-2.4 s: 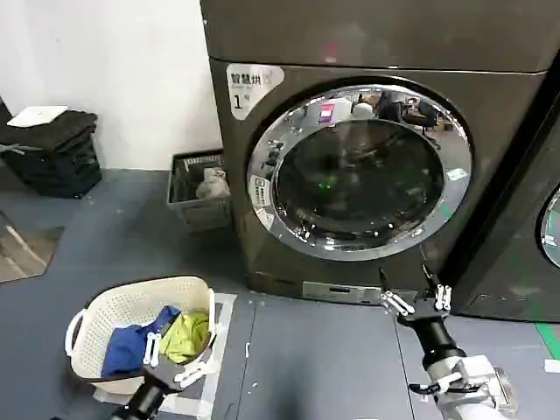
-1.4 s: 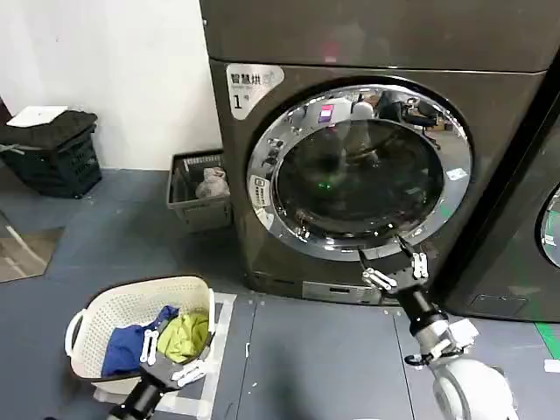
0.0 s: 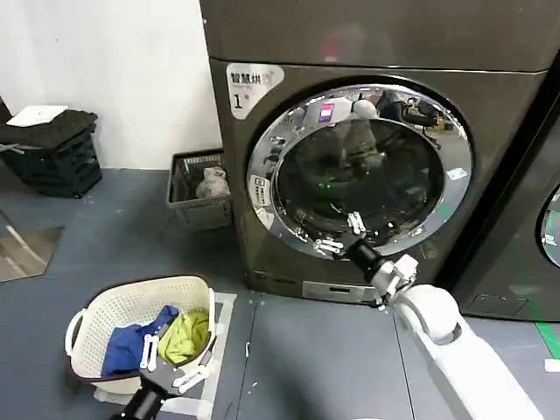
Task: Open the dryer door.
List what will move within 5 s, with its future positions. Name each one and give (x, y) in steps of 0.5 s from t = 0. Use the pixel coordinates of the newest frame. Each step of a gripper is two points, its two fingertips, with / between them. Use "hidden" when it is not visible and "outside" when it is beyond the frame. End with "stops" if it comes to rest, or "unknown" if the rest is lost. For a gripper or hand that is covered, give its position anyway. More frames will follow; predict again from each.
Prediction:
round chrome-rimmed glass dryer door: (360, 172) (360, 172) (360, 172) (360, 172) (360, 172) (360, 176) (361, 186) (361, 195) (366, 206) (375, 219) (390, 234)
left gripper: (172, 318)/(216, 341) (171, 318)/(214, 339) (170, 318)/(213, 340) (167, 318)/(211, 340) (164, 318)/(209, 340) (163, 316)/(208, 338) (164, 310)/(208, 334) (166, 304)/(208, 329) (169, 288)/(207, 314) (180, 267)/(213, 294) (202, 241)/(230, 271)
right gripper: (302, 232)/(331, 205) (283, 220)/(311, 197) (264, 207)/(293, 186) (255, 208)/(283, 184) (246, 208)/(273, 183) (246, 220)/(269, 191) (259, 250)/(275, 214) (271, 279)/(281, 237) (286, 301)/(294, 255) (310, 322)/(317, 271) (348, 343)/(354, 284)

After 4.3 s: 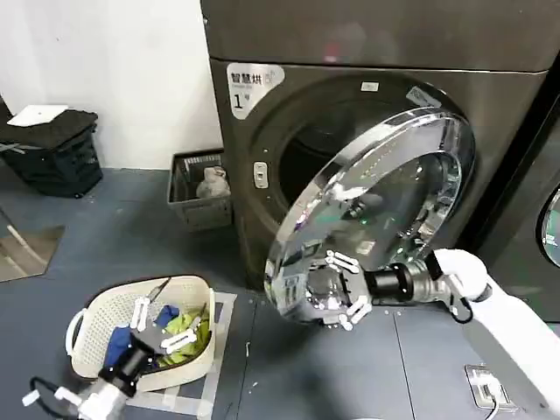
round chrome-rimmed glass dryer door: (369, 213) (384, 228) (400, 242) (403, 245) (403, 245) (403, 245) (404, 246) (411, 250) (485, 274) (527, 265) (538, 250)
left gripper: (171, 277)/(207, 304) (193, 252)/(224, 281) (216, 226)/(241, 257) (264, 212)/(284, 247) (306, 209)/(324, 247) (335, 211)/(349, 251) (358, 210)/(370, 254) (387, 213)/(391, 261) (434, 222)/(445, 270) (475, 229)/(485, 279) (489, 234)/(498, 283)
right gripper: (295, 313)/(302, 265) (333, 334)/(339, 279) (371, 355)/(377, 292) (422, 332)/(430, 281) (454, 319)/(477, 280) outside outside outside outside outside outside

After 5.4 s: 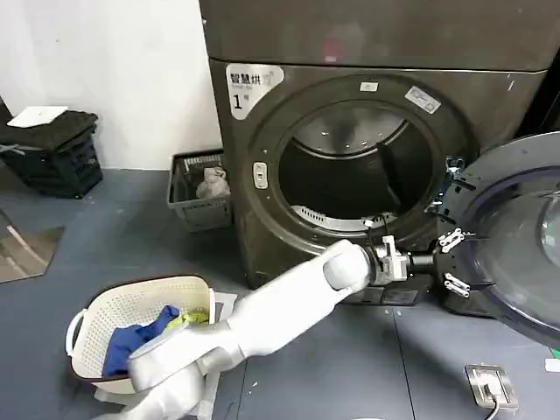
left gripper: (489, 237)/(496, 283) (480, 241)/(482, 284) (493, 240)/(495, 285) (506, 239)/(507, 286) (521, 235)/(523, 284) (537, 229)/(540, 280) (552, 224)/(556, 277) (558, 224)/(558, 279) (548, 226)/(557, 278) (550, 235)/(558, 288) (558, 236)/(558, 300)

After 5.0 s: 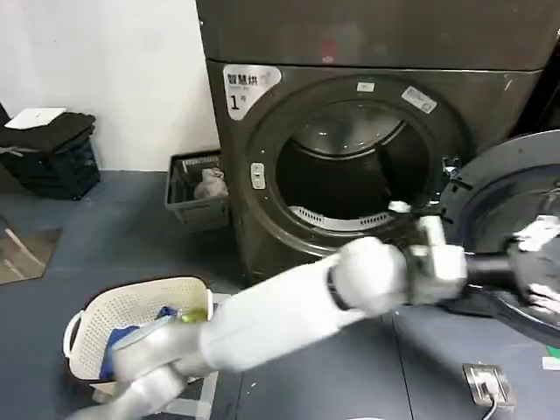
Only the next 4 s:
left gripper: (558, 236)/(558, 300) (439, 228)/(443, 284) (317, 219)/(326, 267) (213, 220)/(221, 258) (181, 253)/(170, 278) (164, 268)/(148, 284) (151, 283)/(130, 296) (151, 288)/(126, 300) (150, 291)/(123, 304)

